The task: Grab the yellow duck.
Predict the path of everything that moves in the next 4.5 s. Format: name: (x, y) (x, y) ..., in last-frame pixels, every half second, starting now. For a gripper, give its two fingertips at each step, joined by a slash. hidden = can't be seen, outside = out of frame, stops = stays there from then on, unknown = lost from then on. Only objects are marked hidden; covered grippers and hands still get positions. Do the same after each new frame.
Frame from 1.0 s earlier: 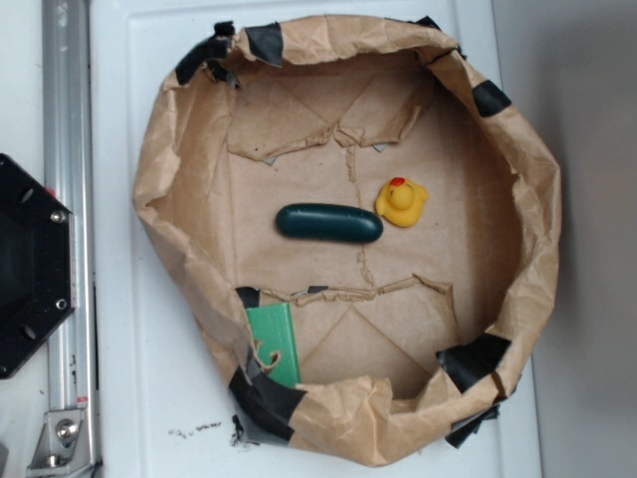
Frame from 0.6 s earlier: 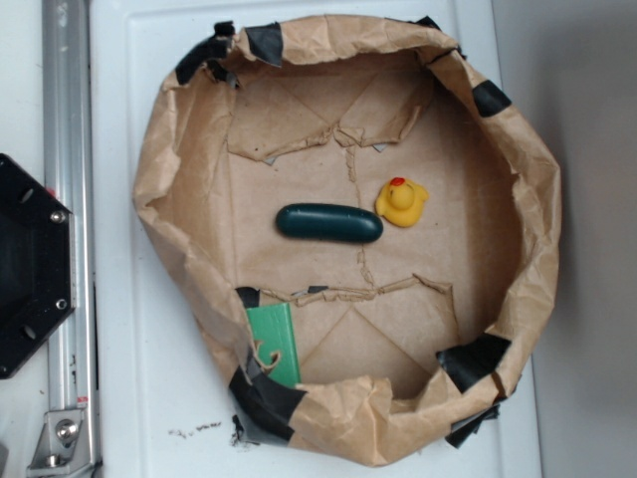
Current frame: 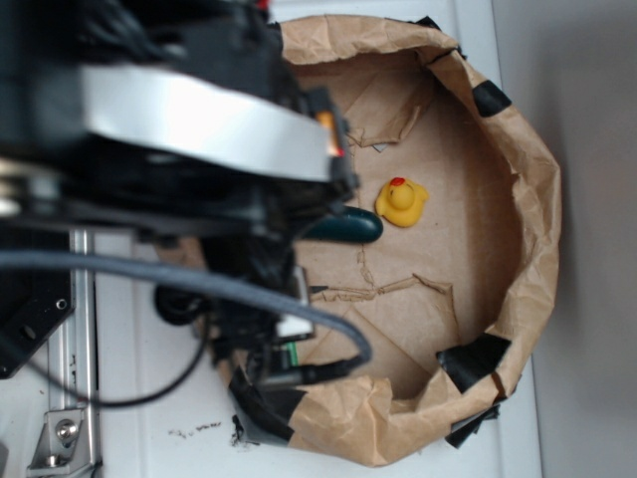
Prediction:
yellow rubber duck: (402, 202) (402, 202) (402, 202) (402, 202) hidden hidden hidden hidden (428, 205) (425, 205)
black robot gripper: (323, 149)/(295, 299) (381, 160)/(363, 245) (396, 149)/(379, 224) (410, 140)/(394, 207) (418, 142)/(403, 209) (418, 166)/(405, 233) (415, 236)/(409, 305) (414, 254)/(409, 327) (418, 203)/(407, 280) (447, 193)/(435, 265)

